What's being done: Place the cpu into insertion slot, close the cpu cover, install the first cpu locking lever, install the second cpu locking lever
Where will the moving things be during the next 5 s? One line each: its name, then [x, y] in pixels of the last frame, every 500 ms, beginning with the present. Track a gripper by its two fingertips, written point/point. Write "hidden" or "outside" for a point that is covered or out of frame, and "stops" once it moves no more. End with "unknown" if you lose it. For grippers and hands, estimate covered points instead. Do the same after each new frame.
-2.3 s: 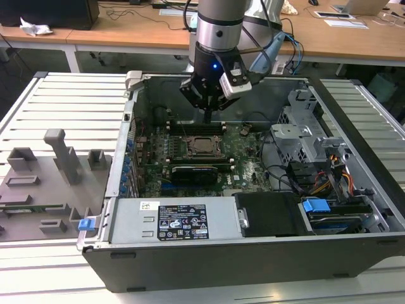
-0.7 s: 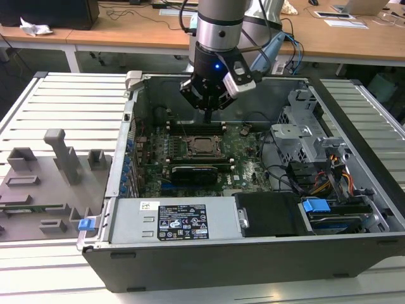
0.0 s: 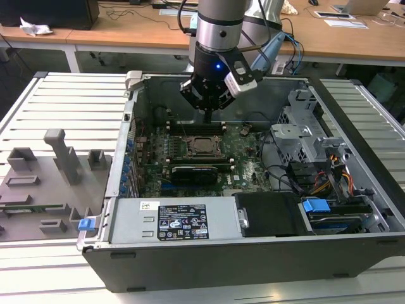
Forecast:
gripper: [207, 122]/[206, 122] [206, 122]/[206, 122] [206, 122]/[206, 122] [200, 122]/[200, 122] [197, 123]/[197, 123] [192, 123]/[191, 123] [186, 123]/[186, 123] [183, 123]/[183, 123] [182, 123]/[181, 123] [180, 123]/[180, 123] [176, 123]/[176, 123]

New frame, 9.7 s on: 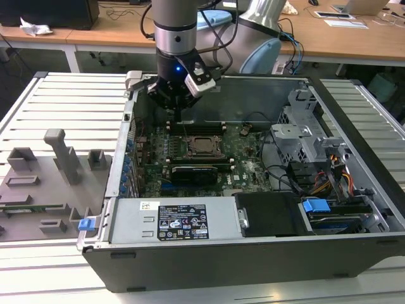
metal CPU locking lever: [184, 127] [187, 127] [192, 128] [200, 131] stops
gripper: [177, 121]/[177, 121] [183, 121]/[182, 121] [188, 121]/[188, 121] [193, 121]/[192, 121] [193, 120]/[193, 121] [194, 123]/[194, 123] [195, 124]/[195, 124] [197, 125]/[196, 126] stops

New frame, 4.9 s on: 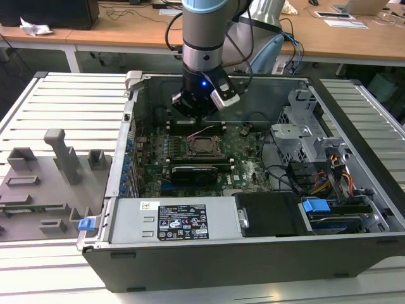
gripper: [197, 127]/[197, 127] [197, 127]/[197, 127] [200, 128]/[199, 128] [201, 128]/[201, 128] [204, 128]/[204, 129] [207, 129]/[206, 129] [208, 131]/[208, 131] [208, 132]/[208, 132] [208, 134]/[208, 134] stops

